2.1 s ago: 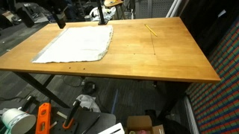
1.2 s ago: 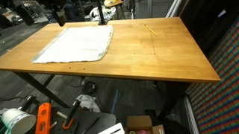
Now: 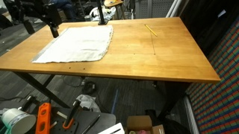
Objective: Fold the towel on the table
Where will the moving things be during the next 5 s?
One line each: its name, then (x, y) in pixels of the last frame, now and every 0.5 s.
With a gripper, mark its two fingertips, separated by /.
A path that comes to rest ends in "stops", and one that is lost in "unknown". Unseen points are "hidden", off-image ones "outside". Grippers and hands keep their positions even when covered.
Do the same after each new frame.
gripper: (57, 36)/(34, 34) (76, 34)/(58, 32) (90, 39)/(76, 37) (102, 46)/(89, 44) (107, 50)/(94, 48) (107, 52)/(94, 50) (103, 53)/(90, 50) (103, 54)/(89, 49) (102, 56)/(88, 50) (97, 57)/(90, 54) (94, 54)/(92, 53)

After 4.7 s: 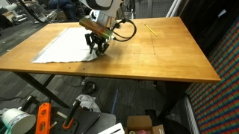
white towel: (80, 42) (78, 42) (77, 41) (75, 41) (72, 41) (70, 41) (68, 42) (65, 42) (61, 43) (63, 43) (63, 43)
gripper: (95, 56)/(91, 54) (94, 52)/(93, 51) (91, 48)/(89, 47) (84, 47)/(83, 47) (76, 43)/(74, 43) (69, 41)/(67, 41) (62, 43)/(61, 43) (52, 44)/(51, 45) (41, 43)/(40, 44) (40, 43)/(35, 44) (39, 50)/(27, 52)

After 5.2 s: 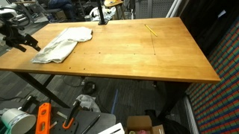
gripper: (39, 50)/(25, 51) (47, 31)/(33, 29) (64, 19)/(52, 15) (79, 24)/(68, 20) (91, 32)/(82, 27) (94, 36)/(85, 31) (94, 39)/(86, 33) (91, 39)/(84, 35) (86, 39)/(84, 38) (85, 35)/(84, 34) (75, 26)/(73, 25)

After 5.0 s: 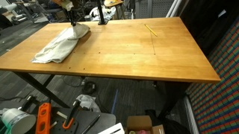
gripper: (75, 26)/(73, 25) (61, 25)/(59, 24) (56, 24)/(55, 24) (56, 25)/(55, 24) (50, 19)/(49, 19) (55, 18)/(55, 18) (62, 24)/(62, 23) (64, 24)/(63, 24) (65, 26)/(65, 26) (66, 27)/(65, 26) (68, 20)/(64, 16)

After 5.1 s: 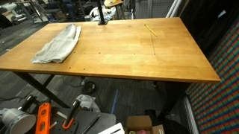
gripper: (69, 18)/(65, 14) (74, 19)/(68, 16) (75, 27)/(68, 24) (76, 33)/(70, 29) (77, 31)/(71, 26) (81, 30)/(75, 26) (83, 30)/(76, 27) (85, 26)/(76, 24) (78, 21)/(68, 17) (68, 21)/(56, 18) (63, 28)/(49, 27)

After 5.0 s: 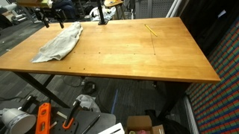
gripper: (63, 28)/(49, 27) (48, 41)/(34, 42) (32, 42)/(18, 40) (39, 36)/(29, 36) (42, 42)/(35, 43) (43, 41)/(34, 42) (47, 43)/(36, 43) (49, 46)/(38, 45) (49, 51)/(41, 51) (47, 53)/(45, 53) (46, 54)/(46, 54)

